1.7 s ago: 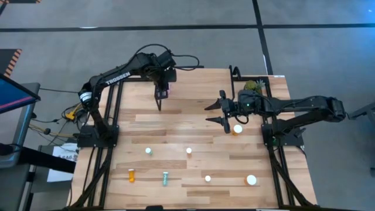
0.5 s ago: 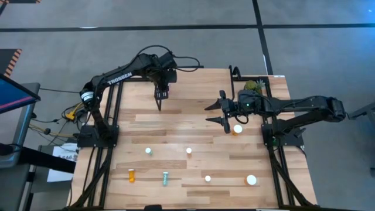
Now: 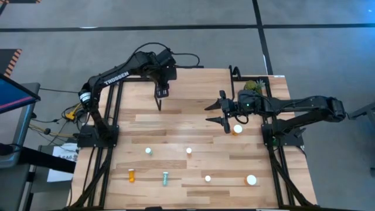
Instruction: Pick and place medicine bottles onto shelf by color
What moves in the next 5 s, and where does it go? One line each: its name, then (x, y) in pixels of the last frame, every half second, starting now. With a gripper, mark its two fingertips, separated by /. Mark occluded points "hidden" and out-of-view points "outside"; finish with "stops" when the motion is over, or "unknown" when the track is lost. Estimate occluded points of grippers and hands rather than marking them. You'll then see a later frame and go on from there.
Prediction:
robot's left gripper: (167, 81)/(168, 87) (164, 74)/(165, 81) (161, 85)/(162, 93) (158, 116)/(157, 123) (156, 123)/(154, 131) (157, 122)/(155, 130) (158, 123)/(157, 131) (160, 125)/(158, 133) (163, 129)/(162, 137) (153, 140)/(152, 147) (143, 146)/(144, 153)
robot's right gripper: (205, 119)/(205, 110) (206, 120)/(205, 110) (206, 121)/(205, 111) (210, 137)/(207, 127) (216, 148)/(214, 138) (207, 153)/(205, 143) (201, 155)/(199, 145) (199, 156)/(198, 146) (199, 152)/(197, 142) (197, 155)/(195, 144) (197, 155)/(195, 145)

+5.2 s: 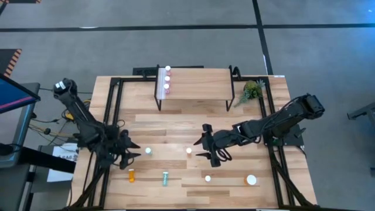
robot's left gripper: (140, 148)/(141, 154) (141, 148)/(142, 154) (142, 146)/(143, 153) (144, 147)/(145, 156) (148, 148)/(149, 157) (151, 148)/(152, 155) (151, 149)/(152, 154) (163, 152)/(163, 156) (161, 151)/(162, 156) (156, 153)/(156, 157) (144, 150)/(144, 159)
robot's right gripper: (196, 155)/(194, 145) (195, 155)/(193, 145) (195, 155)/(193, 144) (194, 154)/(192, 144) (194, 155)/(192, 144) (194, 155)/(192, 144) (194, 155)/(192, 144) (191, 144)/(190, 134) stops

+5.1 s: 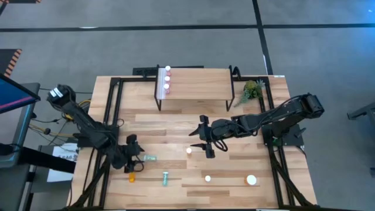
green bottle with white cap: (150, 158) (150, 158) (150, 158) (149, 159) (159, 153) (163, 145) (163, 144) (163, 144) (163, 144) (163, 145) (167, 144)
robot's left gripper: (144, 151)/(144, 161) (147, 153)/(147, 163) (147, 155)/(147, 161) (147, 157)/(147, 161) (157, 149)/(156, 154) (161, 141)/(161, 146) (161, 141)/(162, 146) (161, 141)/(162, 146) (161, 138)/(162, 145) (159, 135)/(160, 147) (153, 136)/(153, 149)
robot's right gripper: (191, 146)/(189, 135) (191, 146)/(190, 136) (191, 146)/(190, 136) (191, 146)/(190, 136) (184, 152)/(182, 142) (173, 152)/(172, 142) (167, 150)/(167, 140) (168, 148)/(168, 143) (168, 148)/(168, 143) (168, 148)/(168, 143) (171, 147)/(170, 142)

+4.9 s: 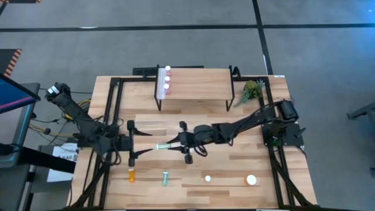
green bottle with white cap: (163, 146) (179, 134) (182, 138) stops
robot's left gripper: (153, 136)/(154, 148) (159, 134)/(159, 147) (178, 131)/(178, 144) (188, 131)/(187, 144) (190, 134)/(190, 146) (188, 136)/(188, 145) (182, 135)/(182, 145) (183, 134)/(183, 143) (186, 135)/(186, 144) stops
robot's right gripper: (169, 148)/(168, 143) (184, 138)/(183, 132) (187, 141)/(186, 135) stops

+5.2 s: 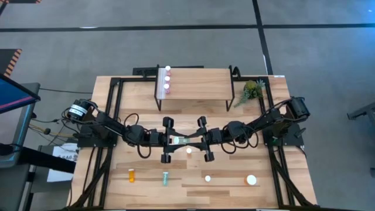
robot's right gripper: (186, 143)/(185, 137) (186, 143)/(185, 137) (185, 143)/(184, 137) (186, 143)/(185, 137) (186, 143)/(185, 137) (186, 143)/(185, 137) (184, 143)/(182, 133) (184, 141)/(183, 131) (196, 136)/(196, 126) (191, 139)/(191, 129) (186, 143)/(185, 133)

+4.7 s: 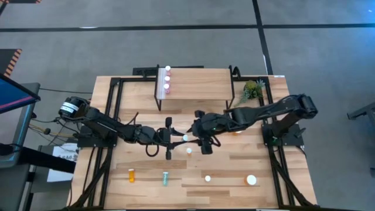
green bottle with white cap: (186, 139) (186, 139) (186, 138) (186, 138) (186, 138) (186, 134) (185, 117) (188, 90) (187, 76) stops
robot's left gripper: (188, 136)/(188, 141) (188, 136)/(188, 141) (188, 136)/(188, 141) (188, 136)/(188, 141) (187, 132)/(188, 140) (181, 126)/(183, 137) (172, 120)/(175, 132) stops
robot's right gripper: (189, 142)/(187, 132) (186, 143)/(184, 133) (186, 142)/(185, 134) (186, 141)/(185, 135) (186, 141)/(185, 135) (186, 137)/(185, 130) (184, 120)/(184, 114) (185, 92)/(186, 86) (186, 77)/(187, 71) (181, 74)/(182, 69) (183, 75)/(184, 70)

